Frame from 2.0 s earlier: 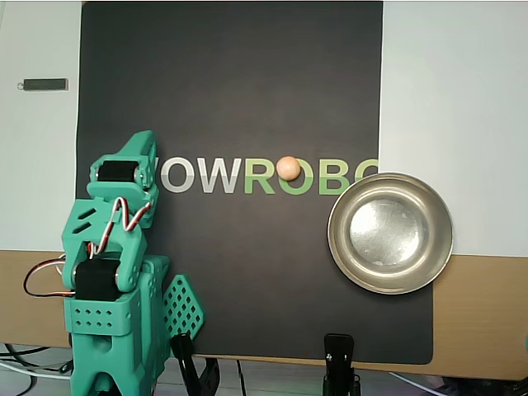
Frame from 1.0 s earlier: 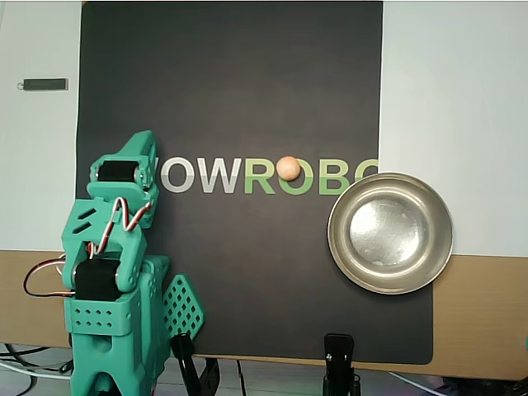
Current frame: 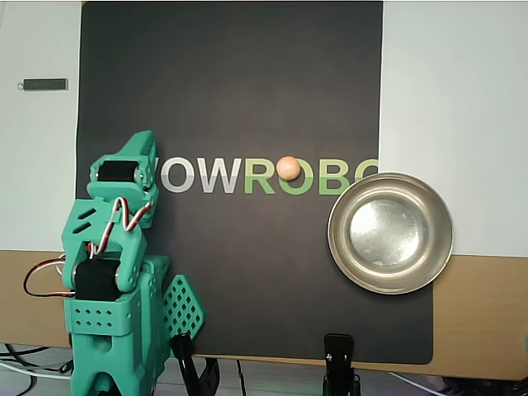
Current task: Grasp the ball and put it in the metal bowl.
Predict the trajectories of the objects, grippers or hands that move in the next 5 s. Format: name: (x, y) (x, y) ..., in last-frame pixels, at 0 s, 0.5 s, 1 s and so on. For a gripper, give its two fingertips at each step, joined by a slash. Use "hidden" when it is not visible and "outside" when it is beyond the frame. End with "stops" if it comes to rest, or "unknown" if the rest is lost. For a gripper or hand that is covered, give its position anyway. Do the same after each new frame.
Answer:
green robot gripper: (148, 133)/(149, 140) (148, 133)/(149, 140) (148, 133)/(149, 140) (152, 130)/(153, 137) (158, 125)/(159, 132) (163, 149)/(165, 155) (195, 154)/(199, 159) (219, 151)/(224, 155) (245, 146)/(250, 151) (250, 158)/(255, 163) (259, 164)/(264, 170)

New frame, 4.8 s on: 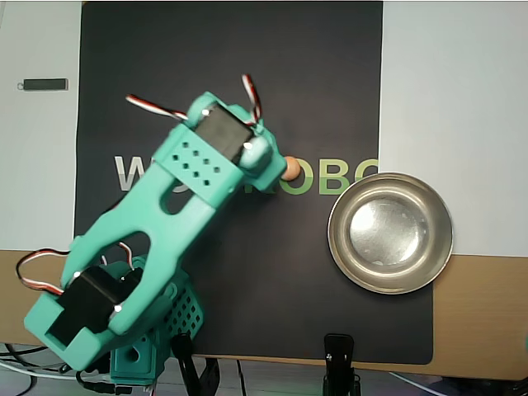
green robot gripper: (252, 163)/(257, 167) (270, 167)/(275, 173) (275, 173)/(280, 179) (278, 176)/(283, 181) (280, 175)/(285, 181) (283, 173)/(288, 179) (282, 170)/(287, 176) (280, 168)/(285, 174) (276, 163)/(285, 173) (269, 155)/(285, 174) (266, 153)/(285, 174)

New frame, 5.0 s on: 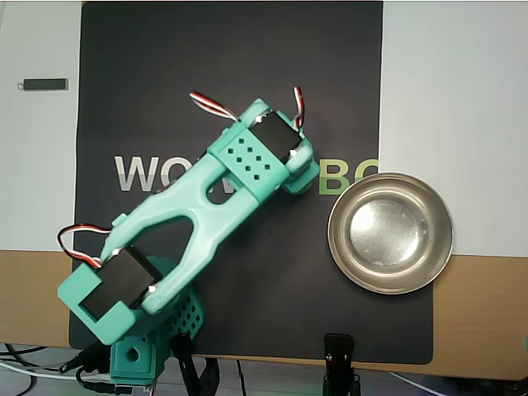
green robot gripper: (266, 153)/(285, 174) (269, 154)/(289, 176) (273, 154)/(292, 177) (274, 154)/(294, 177) (275, 155)/(294, 177) (278, 158)/(295, 177) (280, 160)/(295, 177) (280, 160)/(295, 177) (285, 162)/(300, 180) (292, 171)/(306, 190) (307, 188)/(319, 208)

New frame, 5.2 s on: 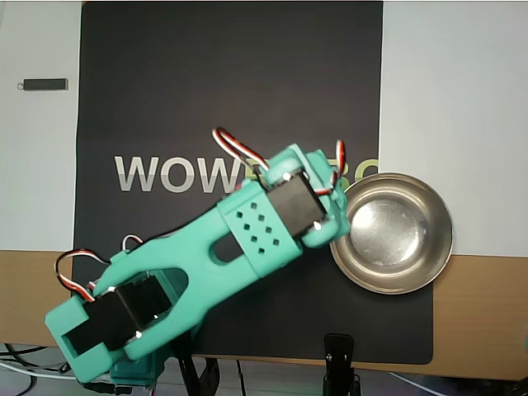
green robot gripper: (315, 195)/(326, 215) (331, 216)/(339, 238) (358, 226)/(366, 247) (373, 226)/(377, 247) (384, 224)/(383, 245) (393, 222)/(388, 243) (393, 219)/(388, 239) stops

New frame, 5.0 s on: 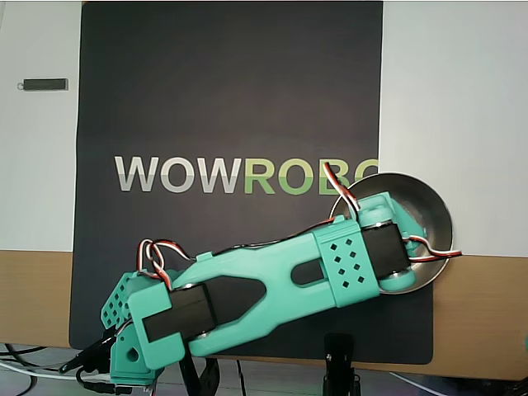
green robot gripper: (393, 217)/(388, 238) (393, 217)/(388, 238) (393, 217)/(388, 238) (393, 217)/(388, 238) (393, 217)/(387, 239) (393, 217)/(386, 246) (393, 217)/(385, 250) (393, 217)/(384, 251) (392, 213)/(384, 247) (375, 191)/(371, 225) (322, 147)/(325, 179)

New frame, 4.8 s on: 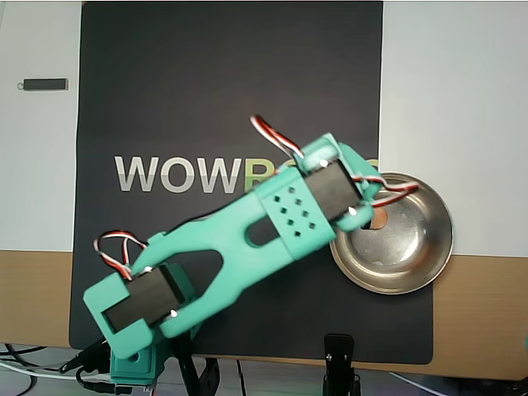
green robot gripper: (353, 167)/(352, 200) (275, 116)/(284, 146) (189, 98)/(199, 120) (166, 99)/(173, 117) (143, 100)/(147, 114) (129, 102)/(130, 112) (131, 106)/(132, 115) (137, 109)/(137, 118) (143, 120)/(144, 129) (147, 131)/(148, 139) (147, 131)/(148, 139)

